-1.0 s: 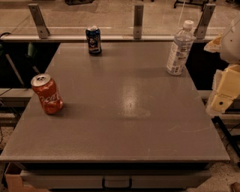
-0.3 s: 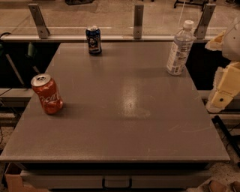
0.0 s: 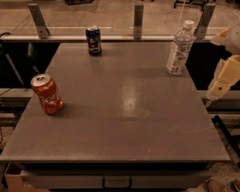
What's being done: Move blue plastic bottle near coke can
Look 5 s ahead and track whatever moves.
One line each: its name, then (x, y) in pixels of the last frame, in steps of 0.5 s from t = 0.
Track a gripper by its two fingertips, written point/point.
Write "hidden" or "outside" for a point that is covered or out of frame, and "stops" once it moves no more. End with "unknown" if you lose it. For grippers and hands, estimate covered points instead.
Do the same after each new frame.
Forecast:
clear plastic water bottle: (180, 51) (180, 51) (180, 51) (180, 51) (180, 51) (179, 50) (179, 47) (178, 44) (175, 43) (150, 30) (131, 24)
robot gripper: (208, 97)/(211, 41) (195, 84)/(206, 37) (182, 75)/(201, 36) (179, 71)/(199, 36) (175, 65)/(192, 39) (171, 57)/(181, 41) (170, 51)/(177, 39) (169, 47)/(176, 35) (166, 46)/(174, 34) (142, 32)/(149, 22) (123, 25)/(130, 15)

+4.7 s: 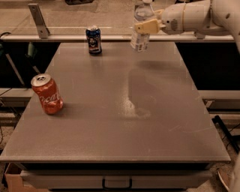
clear plastic water bottle: (142, 26) (125, 23) (112, 31) (100, 43) (86, 51) (76, 59) (72, 68) (69, 74) (68, 78) stops
robot gripper: (134, 28)/(141, 18) (117, 23)/(124, 14) (104, 32)/(111, 22) (92, 45)/(98, 34) (76, 56)/(83, 43) (67, 64)/(74, 50) (61, 72)/(69, 57) (59, 81)/(68, 60) (59, 91)/(70, 57) (73, 84)/(86, 45) (105, 58)/(127, 18)

